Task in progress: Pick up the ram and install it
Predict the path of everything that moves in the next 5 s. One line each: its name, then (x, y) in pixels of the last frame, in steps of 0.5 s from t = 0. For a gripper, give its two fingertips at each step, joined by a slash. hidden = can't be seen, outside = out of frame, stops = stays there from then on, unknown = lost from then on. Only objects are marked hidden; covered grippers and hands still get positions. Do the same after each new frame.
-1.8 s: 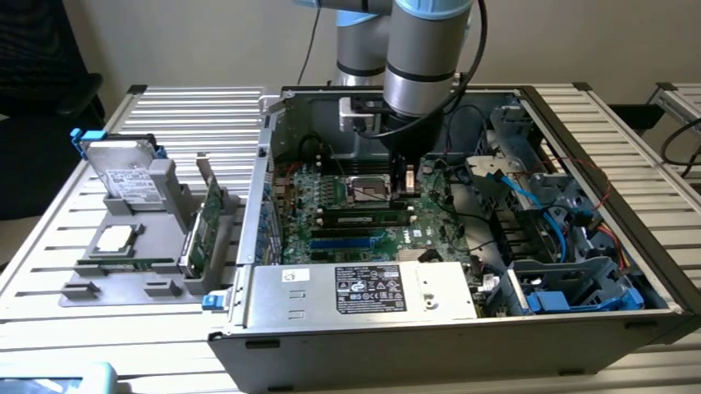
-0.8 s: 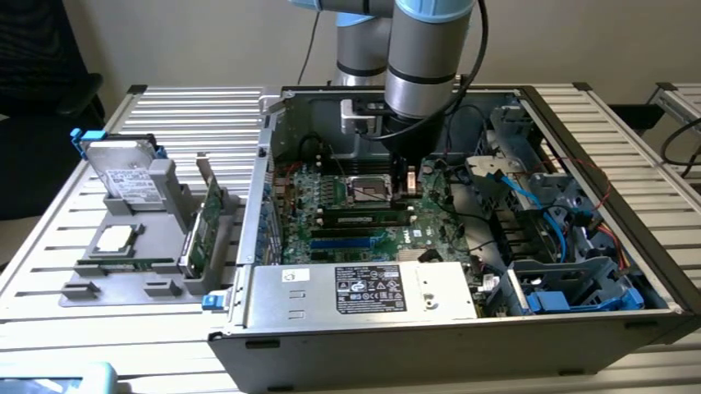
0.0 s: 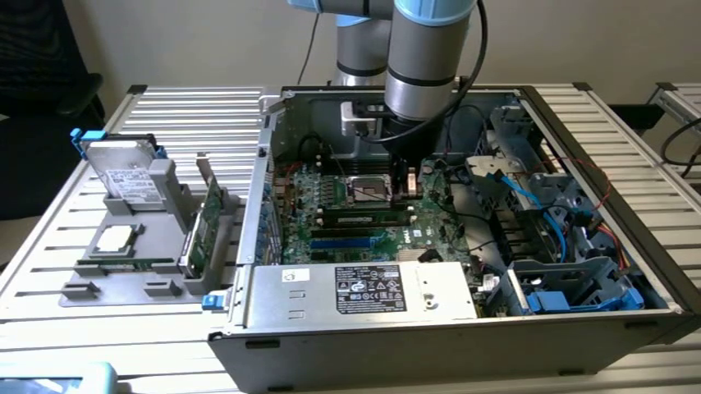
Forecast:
gripper: (397, 209)/(397, 210) (397, 210)/(397, 210) (396, 211)/(397, 211) (396, 212)/(396, 212) (396, 212)/(396, 213) (395, 209)/(395, 209) (384, 209)/(384, 209) (373, 209)/(373, 210) (364, 210)/(364, 210) (357, 210)/(357, 210) (352, 210)/(352, 210)

